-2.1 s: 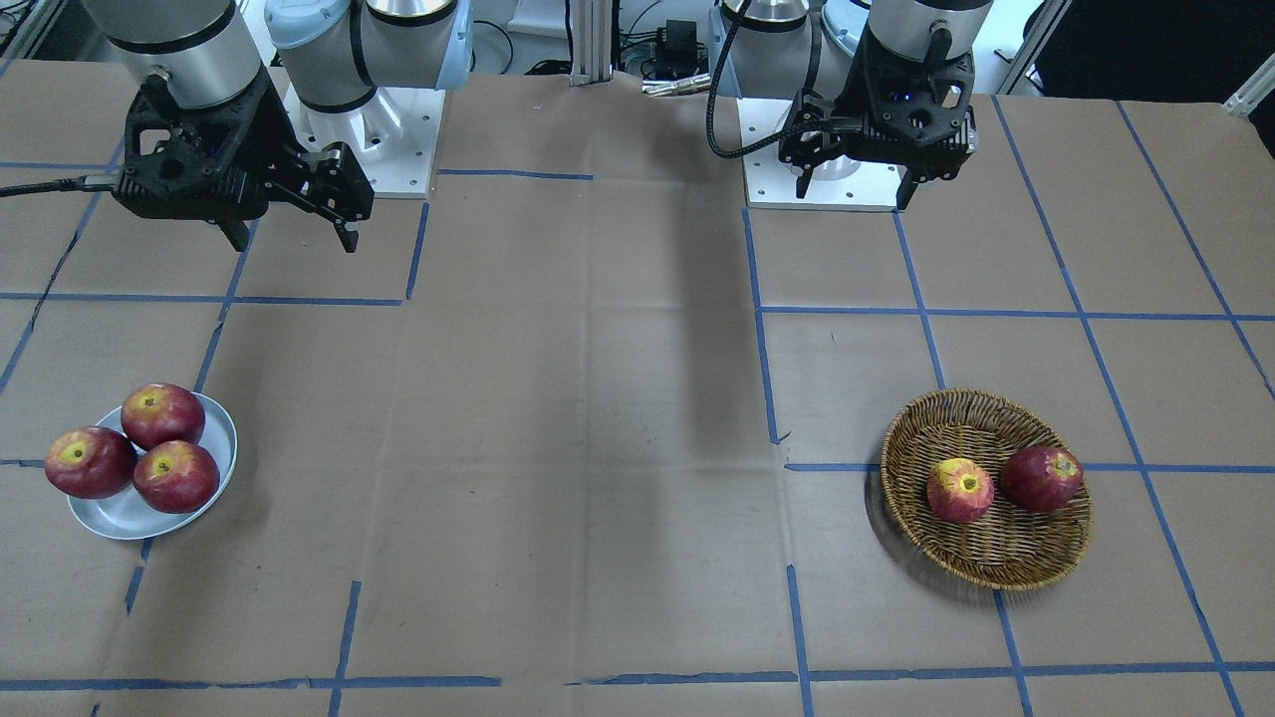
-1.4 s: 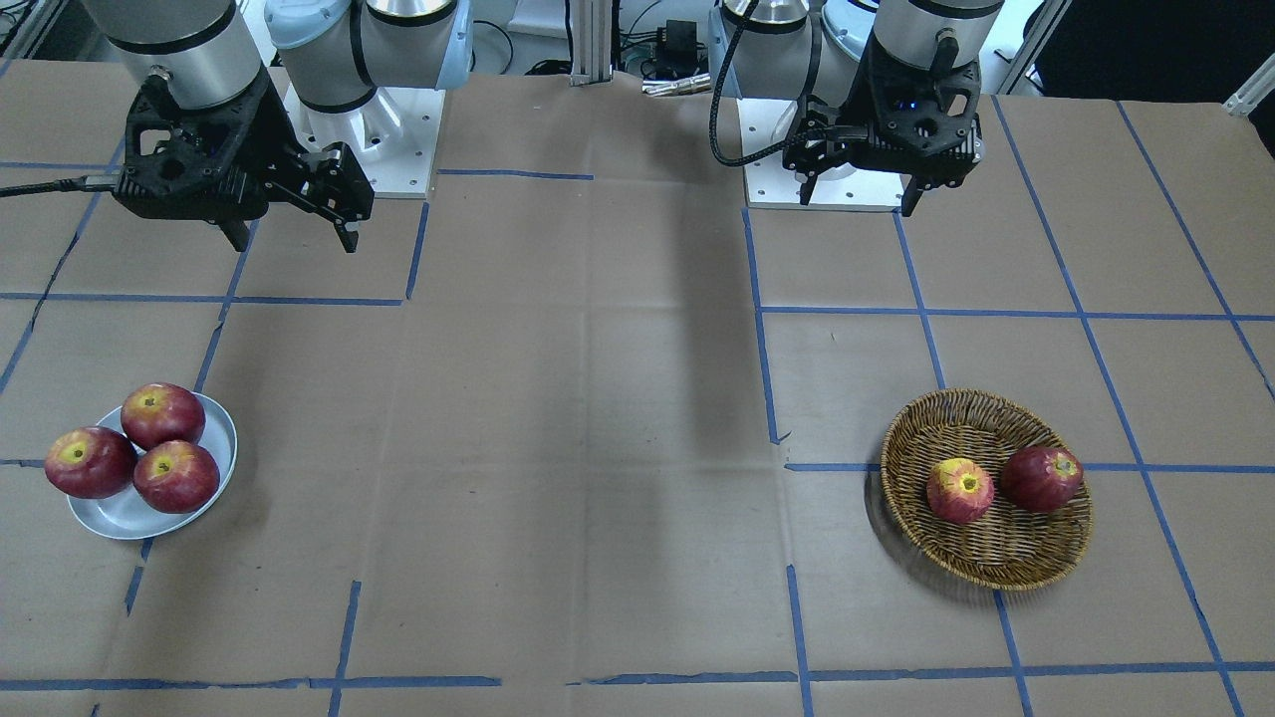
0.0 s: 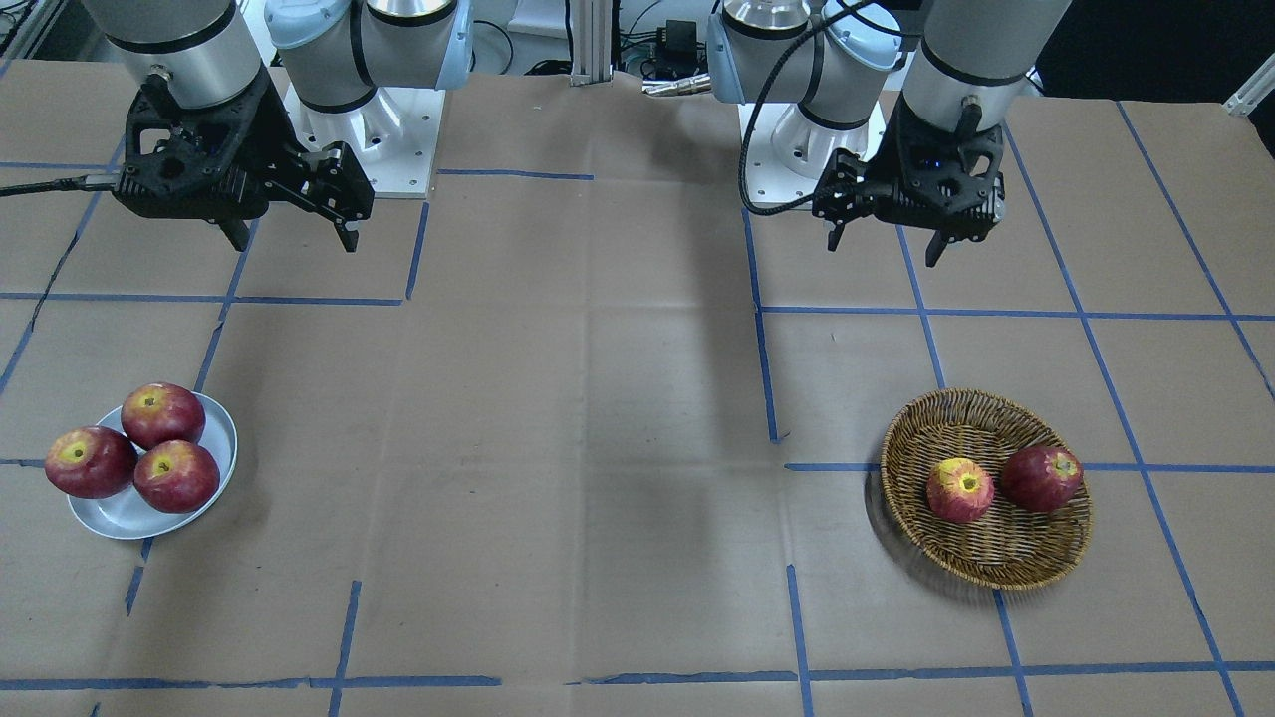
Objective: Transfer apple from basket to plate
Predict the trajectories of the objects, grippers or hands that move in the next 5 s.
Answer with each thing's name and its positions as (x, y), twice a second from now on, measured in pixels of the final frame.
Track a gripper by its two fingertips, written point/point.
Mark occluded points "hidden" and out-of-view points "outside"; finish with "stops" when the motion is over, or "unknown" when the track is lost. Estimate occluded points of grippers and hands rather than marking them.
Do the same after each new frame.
red and yellow apple: (960, 490) (960, 490) (960, 490) (960, 490) (967, 490) (859, 471) (732, 450) (615, 432) (592, 451) stops
robot's left gripper: (924, 265)/(836, 250) (986, 389)/(904, 373) (1014, 483)/(936, 465) (996, 507)/(924, 489) (980, 506)/(934, 495) (957, 483)/(916, 478) (784, 444)/(740, 444) (631, 440)/(591, 442) (608, 461)/(569, 462) (606, 464)/(568, 465) (617, 457)/(555, 459)

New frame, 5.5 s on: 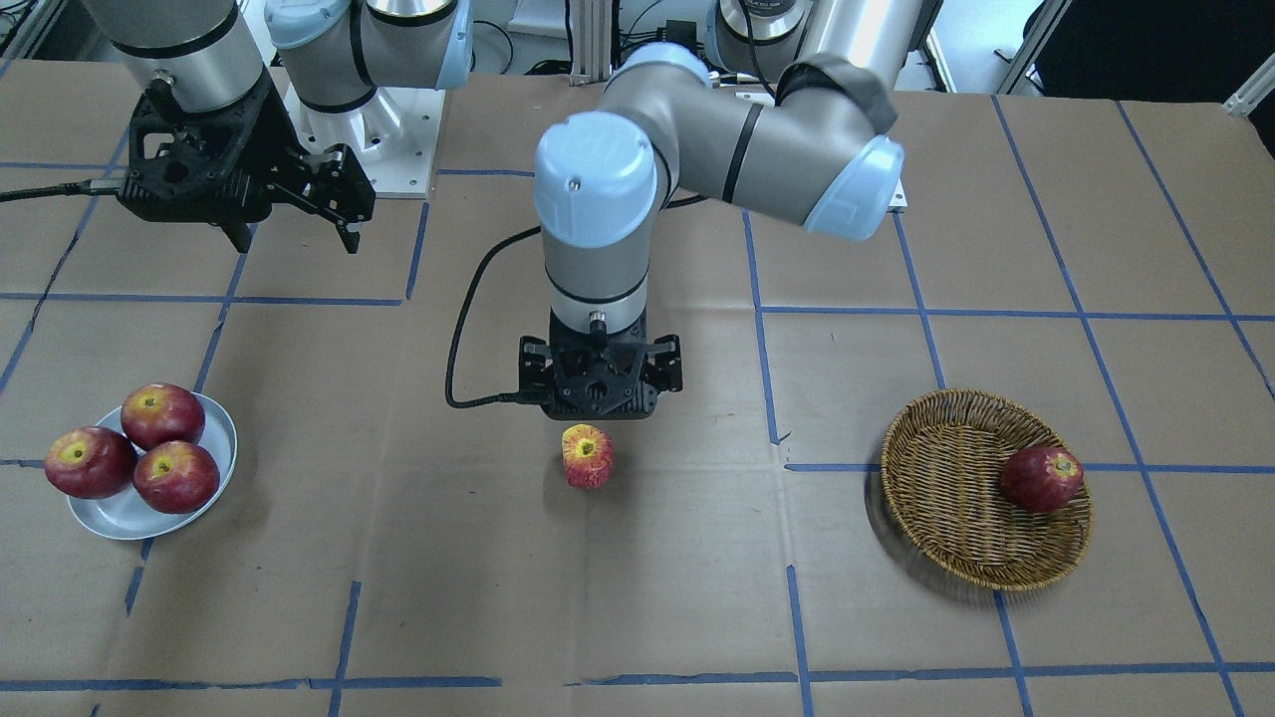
red and yellow apple: (586, 456) (586, 456) (586, 456) (586, 456) (586, 456) (586, 456) (586, 456) (586, 456) (563, 452) (453, 430) (222, 384)
robot's left gripper: (647, 405)/(562, 406) (764, 309)/(663, 296) (889, 241)/(787, 224) (904, 221)/(810, 208) stops
robot's right gripper: (352, 246)/(252, 245) (353, 256)/(255, 255) (389, 279)/(292, 276) (490, 320)/(396, 317) (593, 384)/(509, 379) (621, 429)/(544, 426) (623, 448)/(551, 445) (614, 454)/(559, 452) (601, 459)/(560, 457) (491, 424)/(443, 424) (267, 378)/(215, 381)

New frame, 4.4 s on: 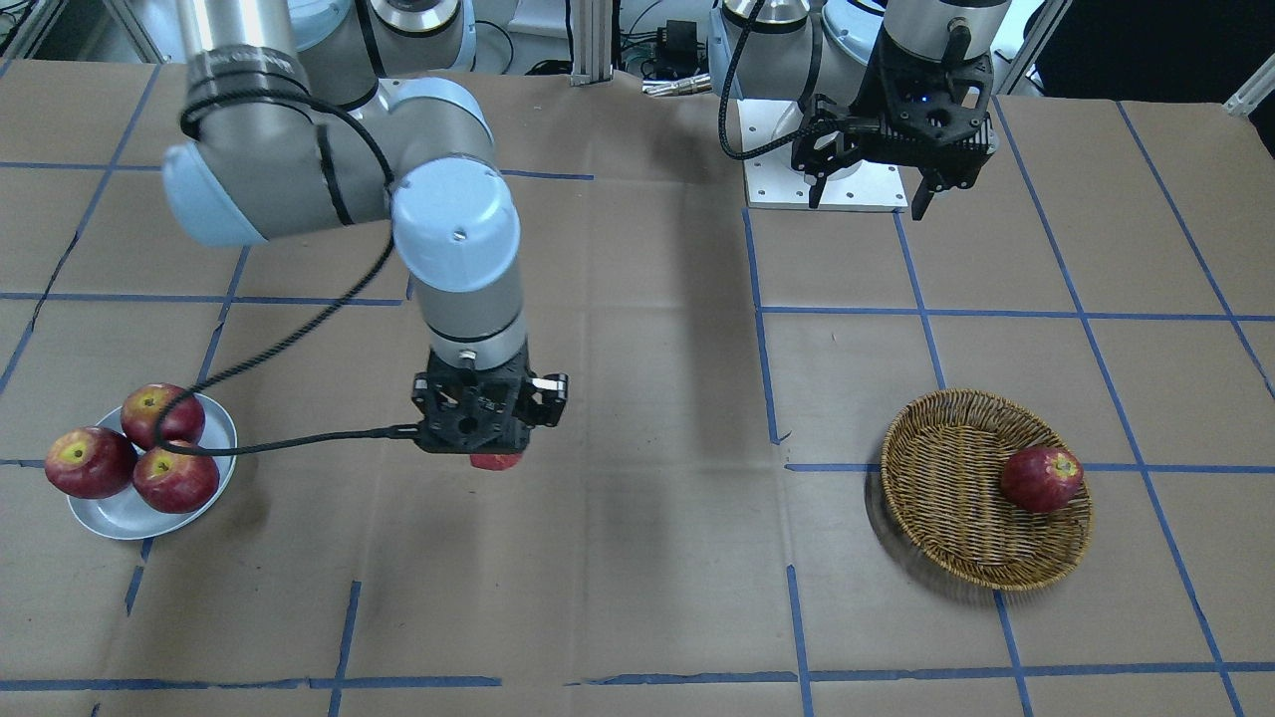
red and yellow apple: (494, 438) (256, 389) (116, 378) (100, 427) (105, 434) stops
robot's right gripper: (524, 434)/(478, 434) (301, 384)/(248, 387) (158, 374)/(106, 380) (139, 419)/(91, 427) (138, 427)/(90, 435) (150, 429)/(89, 441) (146, 410)/(57, 426) (220, 339)/(124, 353) (318, 272)/(222, 277) (358, 235)/(260, 235) (360, 236)/(262, 235)

